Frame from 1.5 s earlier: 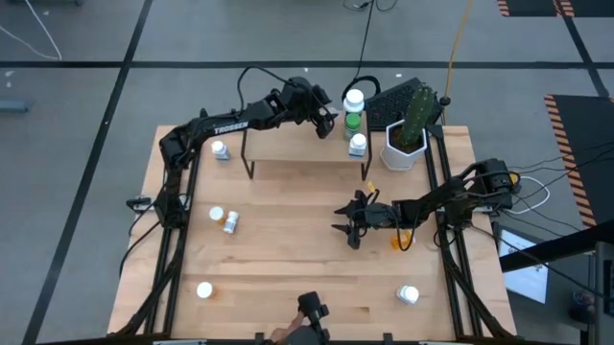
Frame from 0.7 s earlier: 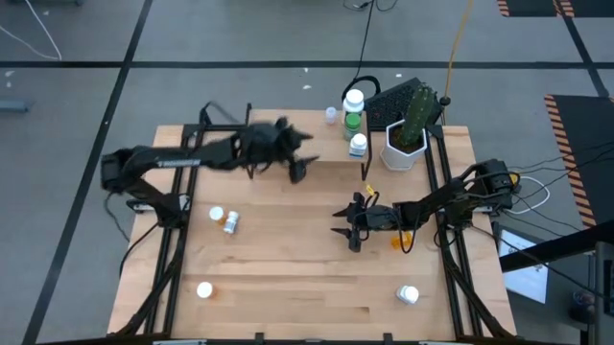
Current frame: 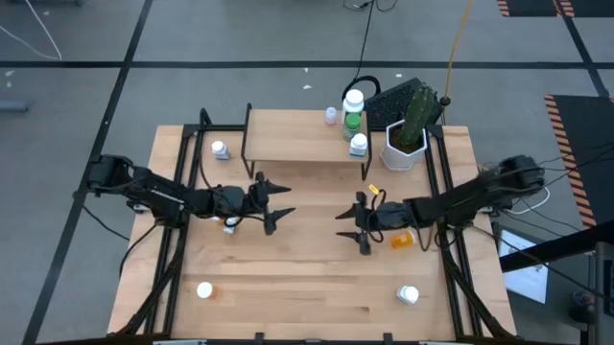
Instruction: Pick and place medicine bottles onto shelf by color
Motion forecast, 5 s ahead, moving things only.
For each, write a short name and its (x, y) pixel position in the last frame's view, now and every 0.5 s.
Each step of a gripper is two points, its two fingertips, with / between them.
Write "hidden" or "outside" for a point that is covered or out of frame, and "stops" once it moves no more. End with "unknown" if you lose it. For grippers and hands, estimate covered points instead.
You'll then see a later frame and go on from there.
robot's left gripper: (292, 190)/(296, 208) (292, 192)/(296, 210) (292, 202)/(294, 221) (292, 206)/(294, 226) (292, 206)/(294, 225) (292, 203)/(294, 222) stops
robot's right gripper: (335, 233)/(335, 219) (381, 233)/(391, 226) (394, 249)/(408, 250) (398, 248)/(411, 250) (398, 247)/(409, 243) (384, 231)/(386, 216) (388, 230)/(385, 214) (390, 228)/(386, 208) (395, 236)/(390, 216) (393, 239)/(390, 222) (391, 239)/(389, 227)

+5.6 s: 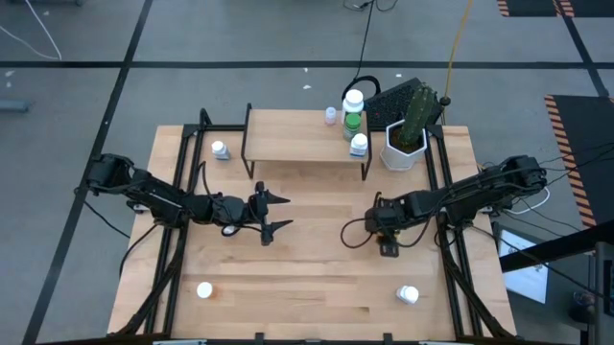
orange pill bottle with white cap: hidden (339, 228) (333, 224) (324, 218) (324, 243) (324, 269) (323, 277) (322, 277) (321, 274) (319, 280) (318, 289)
robot's left gripper: (291, 201)/(294, 220) (291, 206)/(293, 226) (315, 226)/(313, 243) (324, 227)/(317, 240) (328, 202)/(326, 217) (318, 205)/(321, 222) (309, 196)/(313, 213) (289, 192)/(295, 208) stops
robot's right gripper: (374, 241)/(374, 231) (335, 240)/(336, 231) (327, 206)/(329, 205) (321, 205)/(322, 207) (320, 209)/(321, 209) (338, 242)/(337, 232) (329, 277)/(326, 257) (325, 287)/(323, 268) (331, 268)/(329, 253) (330, 282)/(319, 264) (324, 265)/(318, 245)

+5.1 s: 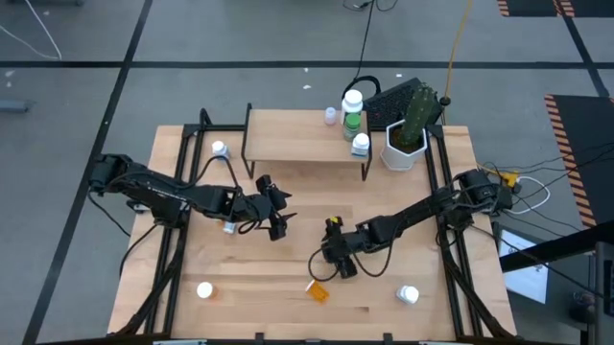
orange pill bottle with white cap: (318, 291) (318, 291) (318, 291) (318, 291) (318, 290) (320, 283) (325, 258) (333, 242) (343, 233) (353, 223) (348, 221)
robot's left gripper: (292, 195)/(297, 212) (292, 185)/(298, 202) (284, 202)/(290, 218) (277, 222)/(280, 238) (277, 229)/(279, 245) (279, 232)/(281, 249) (285, 242)/(283, 261) (291, 234)/(291, 253) (293, 226)/(293, 245) stops
robot's right gripper: (326, 262)/(321, 242) (332, 239)/(335, 219) (327, 261)/(334, 243) (318, 293)/(326, 275) (315, 302)/(324, 285) (318, 289)/(324, 275) (314, 256)/(320, 247) (328, 235)/(334, 228) (340, 215)/(344, 207) (356, 218)/(365, 207) (358, 226)/(365, 216)

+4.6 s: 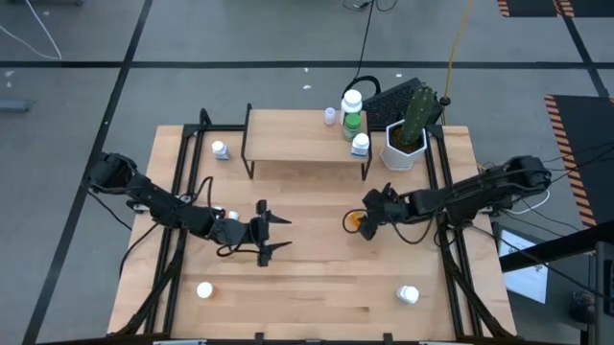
orange pill bottle with white cap: (355, 221) (346, 221) (337, 221) (328, 222) (320, 227) (312, 232) (310, 235) (310, 229) (310, 218) (319, 171) (332, 133)
robot's left gripper: (292, 223)/(293, 242) (291, 223)/(292, 242) (290, 224)/(291, 243) (298, 220)/(298, 240) (301, 229)/(299, 252) (311, 224)/(309, 249) (315, 226)/(314, 244) (315, 224)/(314, 240) (316, 209)/(317, 224) (325, 160)/(327, 175) (334, 124)/(338, 137)
robot's right gripper: (356, 219)/(365, 208) (358, 226)/(365, 217) (338, 221)/(343, 212) (324, 232)/(325, 220) (311, 239)/(312, 226) (310, 241)/(311, 228) (310, 242)/(311, 228) (310, 241)/(311, 227) (317, 226)/(324, 210) (321, 222)/(330, 207) (322, 223)/(331, 209)

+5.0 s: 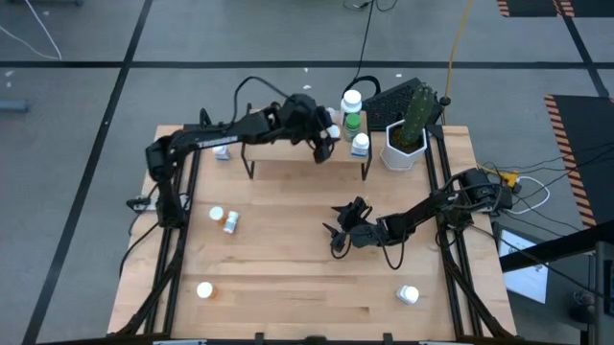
robot's left gripper: (334, 124)/(338, 137) (330, 117)/(335, 128) (332, 118)/(337, 130) (328, 114)/(336, 132) (309, 121)/(313, 139) (297, 206)/(293, 223) (293, 237)/(287, 254) (299, 243)/(293, 259) stops
robot's right gripper: (322, 223)/(331, 209) (322, 225)/(330, 211) (321, 226)/(330, 212) (321, 227)/(330, 213) (321, 256)/(324, 235) (339, 268)/(344, 247) (361, 295)/(364, 280) (403, 291)/(409, 275) (406, 305)/(417, 289) (409, 302)/(418, 287) (389, 296)/(392, 286)

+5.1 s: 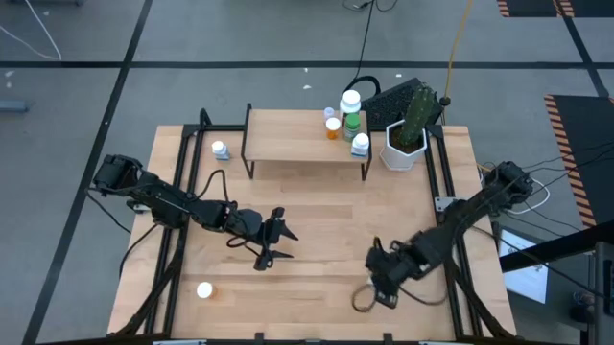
white medicine bottle: (378, 282) (343, 235) (319, 239) (303, 231) (301, 228) (304, 228) (305, 226) (306, 224) (305, 223) (308, 204) (321, 161)
robot's left gripper: (298, 240)/(294, 257) (300, 230)/(296, 246) (306, 223)/(302, 239) (309, 221)/(307, 237) (308, 225)/(307, 234) (310, 226)/(309, 236) (312, 224)/(311, 235) (313, 222)/(311, 233) (313, 219)/(312, 230) (312, 216)/(311, 230) (308, 209)/(309, 225)
robot's right gripper: (380, 289)/(384, 279) (349, 240)/(351, 228) (325, 241)/(324, 230) (309, 236)/(309, 225) (299, 238)/(298, 219) (317, 237)/(318, 217) (317, 228)/(320, 208) (309, 232)/(310, 210) (306, 226)/(307, 213) (303, 221)/(303, 209) (317, 166)/(320, 154)

